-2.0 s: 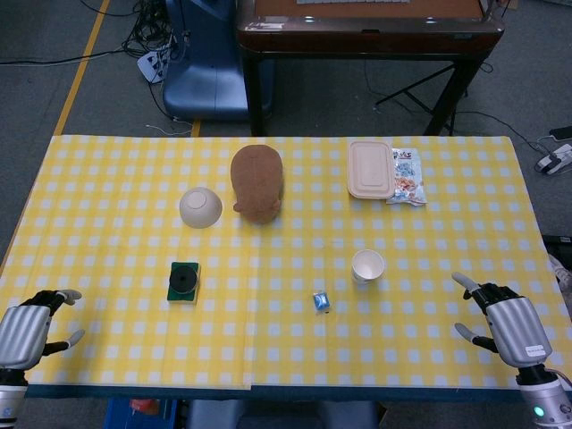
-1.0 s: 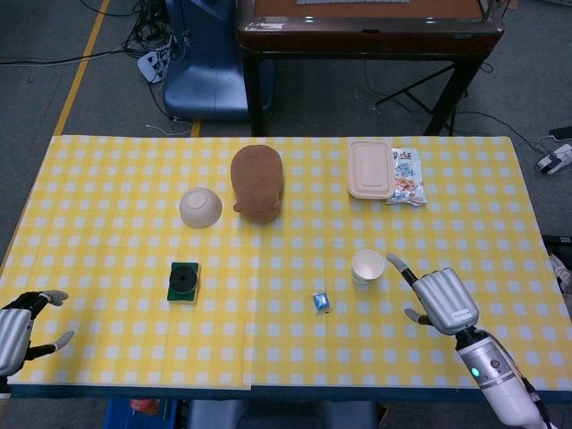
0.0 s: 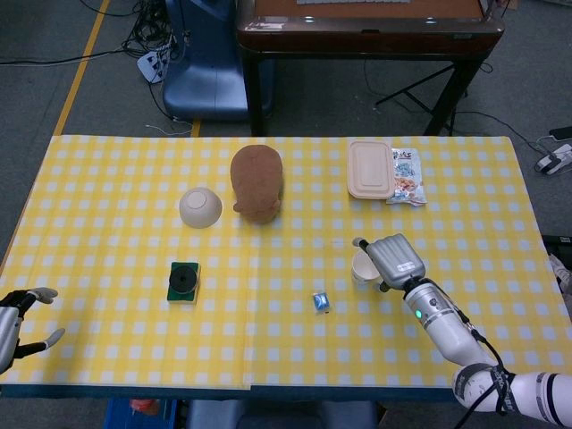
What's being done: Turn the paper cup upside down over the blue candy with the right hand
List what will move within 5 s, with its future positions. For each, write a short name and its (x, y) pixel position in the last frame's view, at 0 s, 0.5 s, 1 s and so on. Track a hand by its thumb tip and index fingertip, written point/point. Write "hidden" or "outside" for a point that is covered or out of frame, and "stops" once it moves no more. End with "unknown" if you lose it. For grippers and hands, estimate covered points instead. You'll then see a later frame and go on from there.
white paper cup: (367, 266) (367, 266) (367, 266) (367, 267) (363, 270) (360, 265) (355, 265) (342, 268) (342, 267) (349, 262) (347, 258)
right robot hand: (374, 285)/(354, 242) (373, 284)/(353, 245) (370, 283)/(353, 249) (370, 282)/(357, 256) (367, 282)/(359, 256) (366, 274)/(365, 250) (364, 272)/(363, 249) (352, 274)/(351, 251) (352, 275)/(349, 247) (366, 274)/(354, 230) (373, 276)/(357, 235)

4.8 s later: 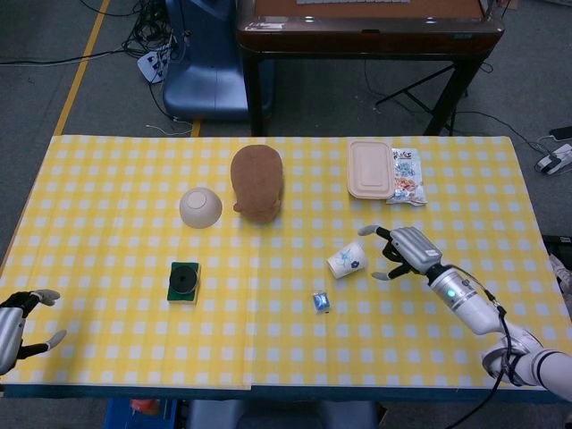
white paper cup: (348, 260) (345, 256) (341, 252) (341, 252) (341, 253) (334, 261) (326, 273) (319, 292) (321, 304) (319, 302) (315, 301)
left robot hand: (65, 331)/(60, 296) (63, 331)/(56, 295) (59, 330)/(51, 294) (55, 329)/(47, 293) (52, 328)/(43, 292) stops
right robot hand: (373, 274)/(359, 232) (374, 279)/(354, 239) (349, 278)/(328, 240) (345, 274)/(325, 241) (342, 273)/(324, 242) (336, 277)/(323, 251) (329, 287)/(317, 261) (324, 306)/(312, 278) (325, 317)/(313, 290) (323, 315)/(311, 289) (322, 315)/(306, 283)

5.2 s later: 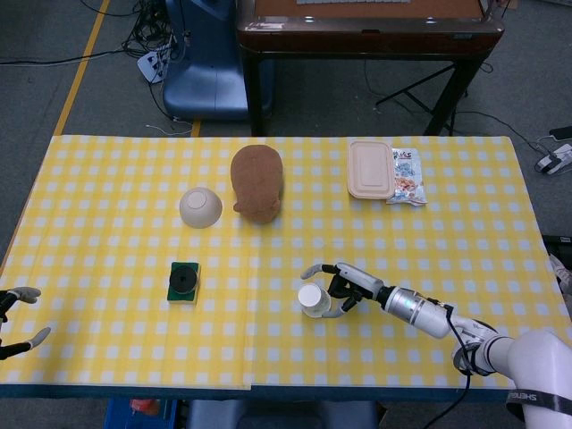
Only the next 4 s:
white paper cup: (314, 300) (314, 300) (314, 300) (314, 300) (314, 300) (317, 299) (326, 303) stops
left robot hand: (49, 328)/(40, 292) (53, 329)/(44, 294) (52, 329)/(43, 293) (48, 329)/(39, 293) (48, 329)/(38, 293) (48, 329)/(39, 293) (50, 330)/(40, 294) (52, 331)/(43, 295) (61, 332)/(53, 296)
right robot hand: (323, 315)/(302, 277) (338, 321)/(314, 273) (329, 310)/(307, 265) (324, 306)/(298, 264) (323, 307)/(301, 275) (324, 307)/(311, 282) (334, 310)/(321, 284) (355, 311)/(339, 263) (398, 311)/(388, 262)

